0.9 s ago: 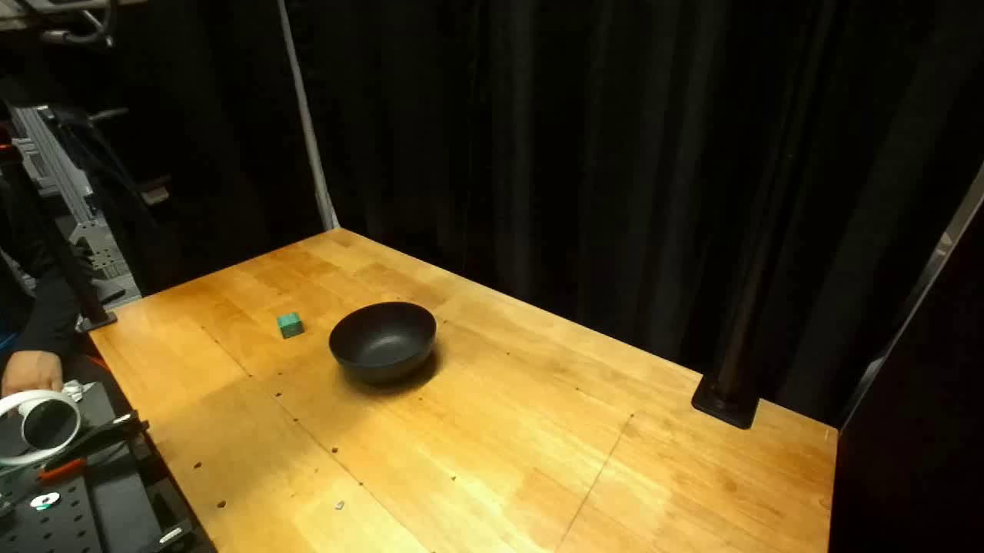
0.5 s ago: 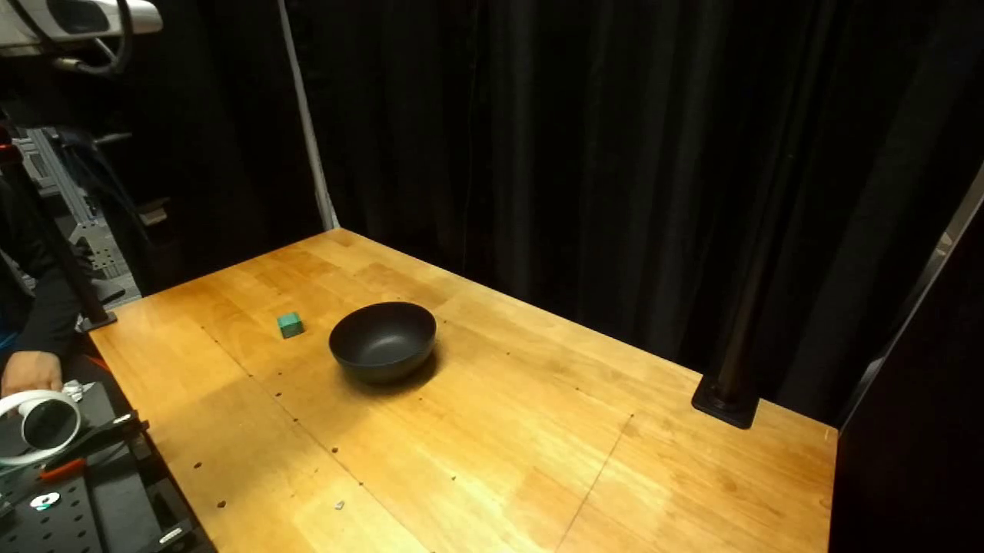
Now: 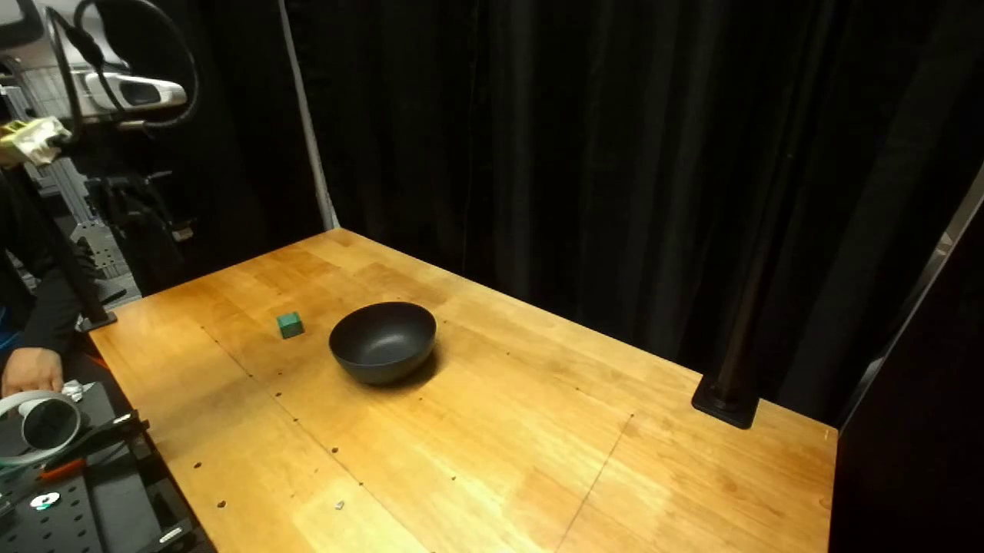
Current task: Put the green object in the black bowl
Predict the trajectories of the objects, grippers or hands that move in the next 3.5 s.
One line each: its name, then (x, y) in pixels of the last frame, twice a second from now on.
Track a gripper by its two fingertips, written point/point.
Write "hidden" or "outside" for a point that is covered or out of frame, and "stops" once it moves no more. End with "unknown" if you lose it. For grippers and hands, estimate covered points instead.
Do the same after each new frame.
green cube: (289, 324) (289, 324) (289, 324) (289, 324) (283, 324) (305, 329) (346, 338) (387, 347)
gripper: (192, 256)/(152, 255) (245, 288)/(211, 285) (296, 311)/(266, 308) (308, 337)/(285, 332) (304, 334)/(289, 329) (314, 305)/(299, 303) (365, 282)/(352, 288) (378, 288)/(359, 297)

